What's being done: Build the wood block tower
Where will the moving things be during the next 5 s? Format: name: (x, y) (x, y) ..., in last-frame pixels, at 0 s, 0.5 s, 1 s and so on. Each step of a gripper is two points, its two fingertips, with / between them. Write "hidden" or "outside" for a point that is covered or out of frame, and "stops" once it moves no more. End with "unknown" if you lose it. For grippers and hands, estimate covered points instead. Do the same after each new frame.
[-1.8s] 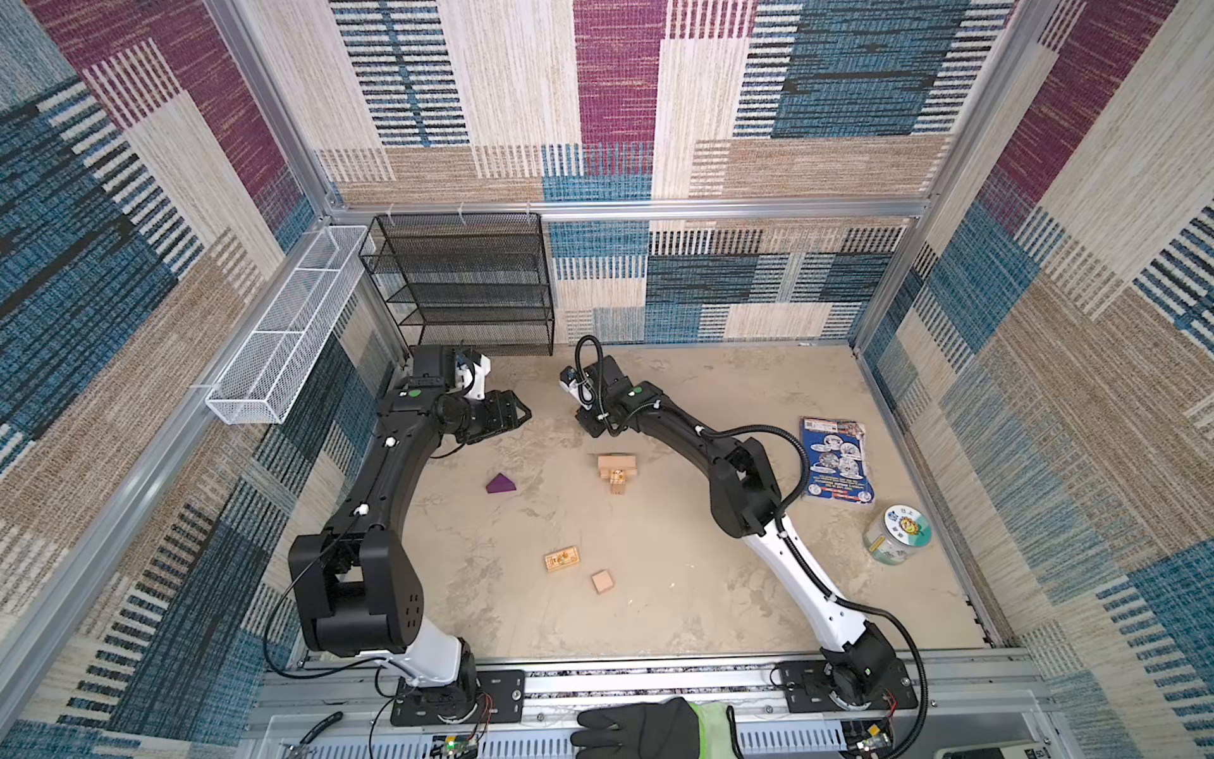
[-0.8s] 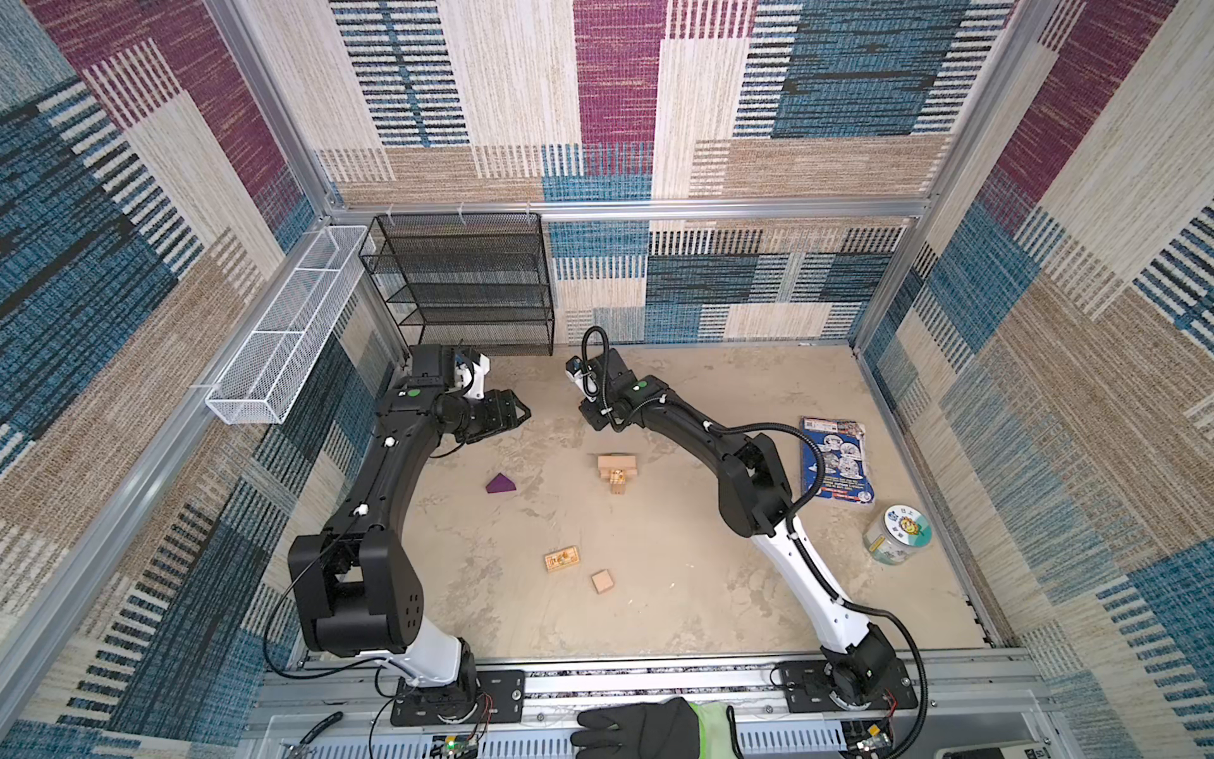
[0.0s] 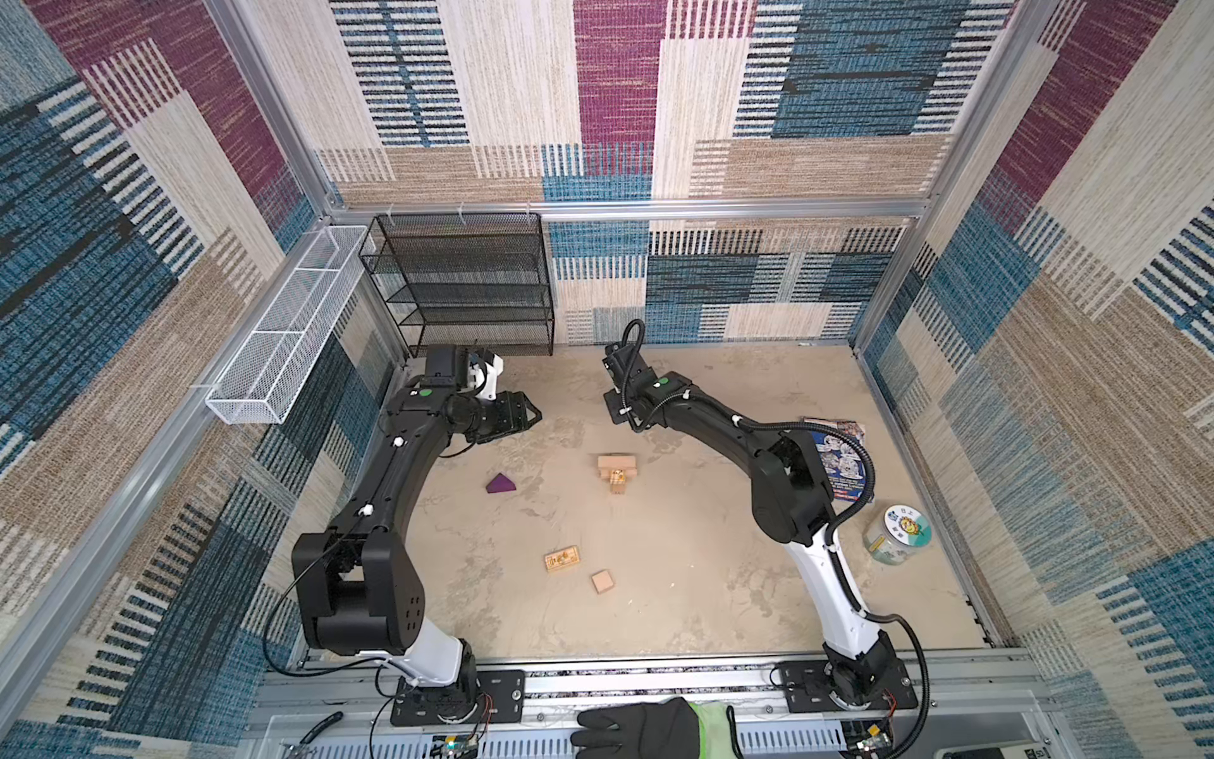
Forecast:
robot's left gripper: (514, 425)/(541, 416) (542, 435)/(569, 430) stops
robot's right gripper: (620, 400)/(630, 397) (631, 404)/(642, 403) (619, 431)/(630, 431) (618, 445)/(630, 445) (617, 454)/(628, 455) stops

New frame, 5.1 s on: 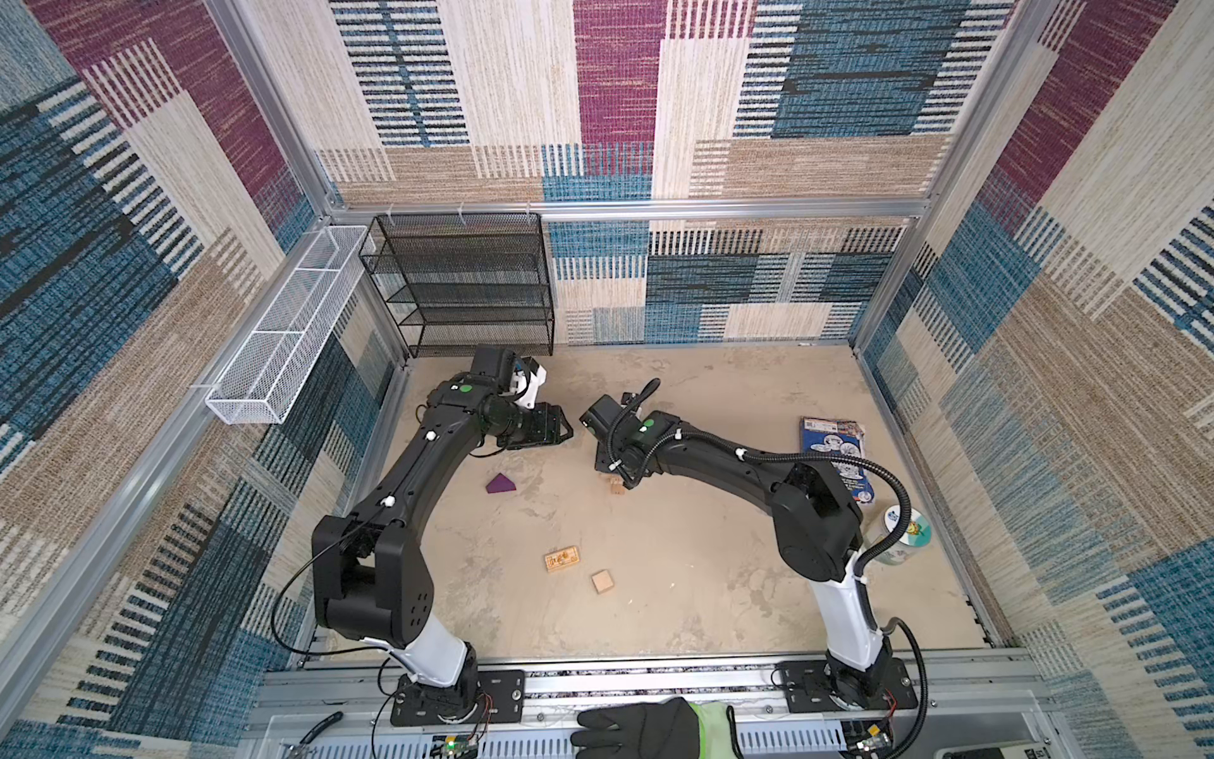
robot's left gripper: (544, 437)/(572, 434) (544, 437)/(572, 434) (544, 437)/(572, 434) (544, 437)/(572, 434) (544, 437)/(572, 434) (544, 437)/(572, 434) (544, 437)/(572, 434) (524, 432)/(554, 430) (494, 438)/(530, 437) (485, 468)/(522, 466) (481, 481)/(519, 480)
robot's right gripper: (610, 458)/(625, 460) (609, 458)/(625, 460) (612, 460)/(625, 462) (612, 460)/(624, 461) (610, 459)/(624, 460) (609, 458)/(624, 459) (602, 455)/(628, 456) (601, 445)/(637, 445) (598, 435)/(633, 428) (603, 469)/(625, 453) (597, 478)/(617, 456)

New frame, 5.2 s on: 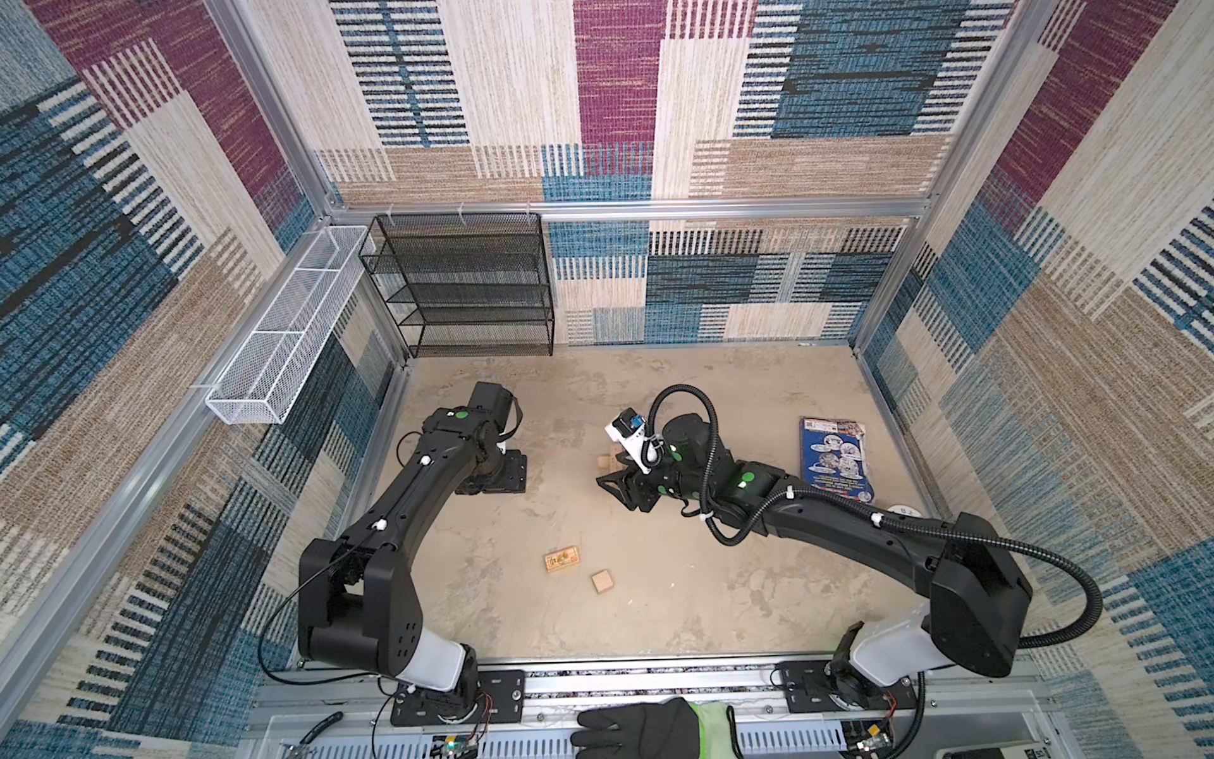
printed rectangular wooden block: (561, 558) (561, 558) (561, 558) (561, 558) (561, 558) (557, 559) (556, 554) (558, 556) (556, 553) (559, 529) (601, 471)
robot's left gripper: (480, 487)/(518, 485) (483, 500)/(520, 501) (488, 501)/(524, 503) (488, 501)/(523, 503) (487, 501)/(522, 502) (487, 501)/(522, 502) (487, 501)/(522, 502) (487, 501)/(522, 502) (487, 501)/(522, 502) (487, 493)/(522, 494) (507, 457)/(541, 457)
robot's right gripper: (598, 481)/(616, 460) (588, 510)/(595, 488) (563, 560)/(565, 533) (562, 565)/(561, 542) (562, 569)/(562, 549) (563, 568)/(562, 553) (559, 563)/(558, 548) (561, 564)/(560, 549) (561, 564)/(560, 549) (557, 536)/(557, 521) (605, 472)/(608, 459)

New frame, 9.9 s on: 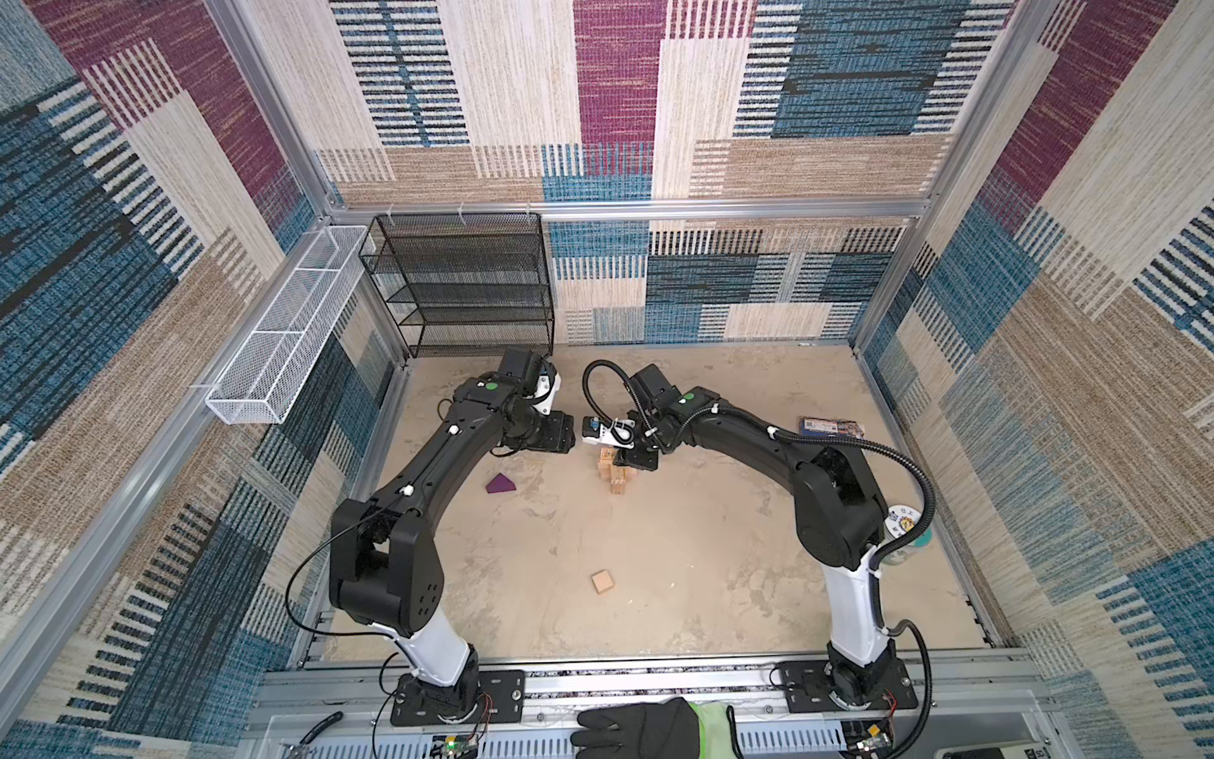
robot's left gripper: (543, 440)/(574, 443) (543, 440)/(574, 443) (543, 440)/(574, 443) (542, 440)/(573, 443) (542, 440)/(573, 443) (541, 439)/(571, 442) (530, 432)/(562, 436) (517, 419)/(551, 425) (526, 412)/(560, 422) (536, 434)/(567, 450) (550, 477)/(578, 495)
robot's right gripper: (615, 464)/(617, 447) (616, 463)/(617, 446) (616, 463)/(617, 446) (616, 461)/(618, 444) (616, 459)/(618, 442) (611, 447)/(613, 429) (612, 400)/(620, 382) (620, 384)/(641, 355) (603, 446)/(618, 412) (610, 556)/(605, 515) (609, 588)/(600, 554)

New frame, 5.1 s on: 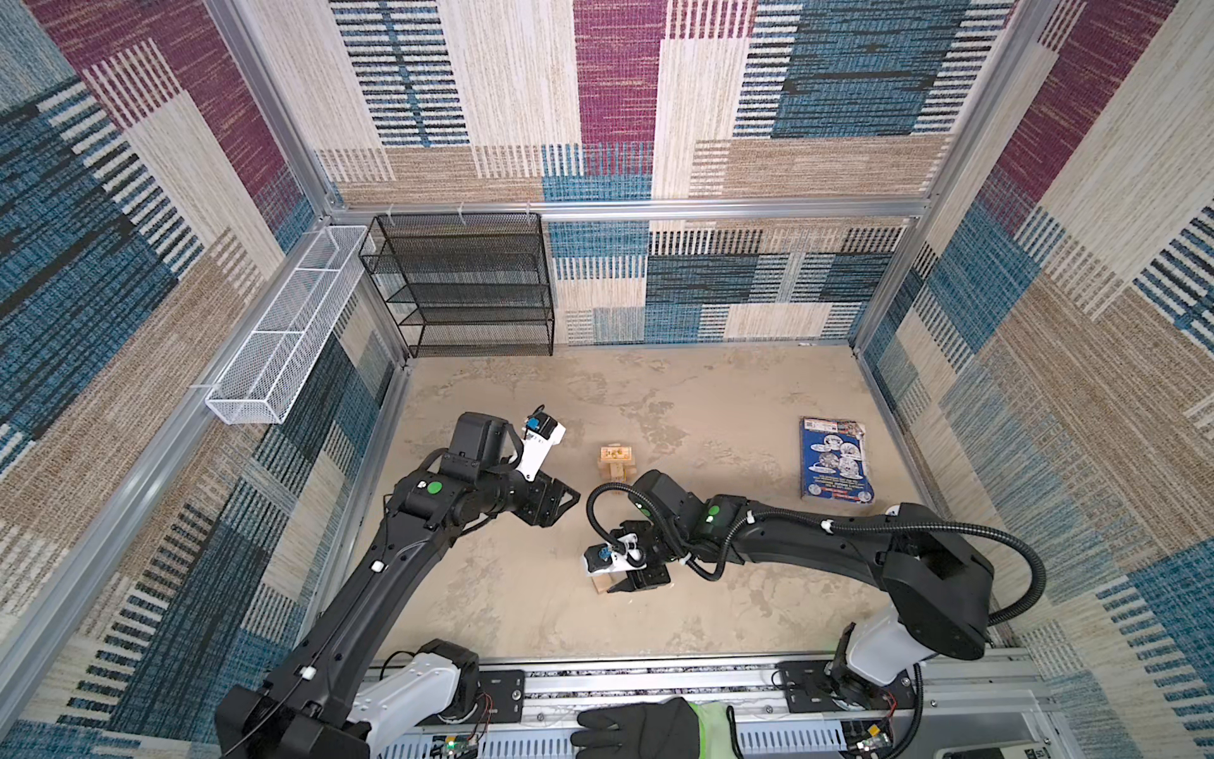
small square wooden block: (601, 581) (601, 581) (601, 581) (601, 583) (600, 583) (600, 559) (603, 524) (611, 488) (618, 452) (616, 442) (615, 438)
robot's left gripper: (551, 481)/(578, 497) (537, 488)/(564, 499) (532, 489)/(560, 500) (532, 489)/(560, 500) (532, 489)/(559, 499) (532, 488)/(559, 499) (533, 485)/(558, 495) (531, 479)/(556, 489) (543, 456)/(568, 465) (560, 435)/(584, 442) (560, 440)/(584, 446)
robot's right gripper: (609, 591)/(600, 561) (610, 596)/(604, 572) (605, 591)/(599, 567) (607, 593)/(602, 575) (606, 593)/(601, 577) (603, 588)/(598, 573) (613, 522)/(610, 507) (616, 472)/(616, 457) (620, 460)/(619, 446) (619, 451)/(618, 438) (619, 449)/(617, 435)

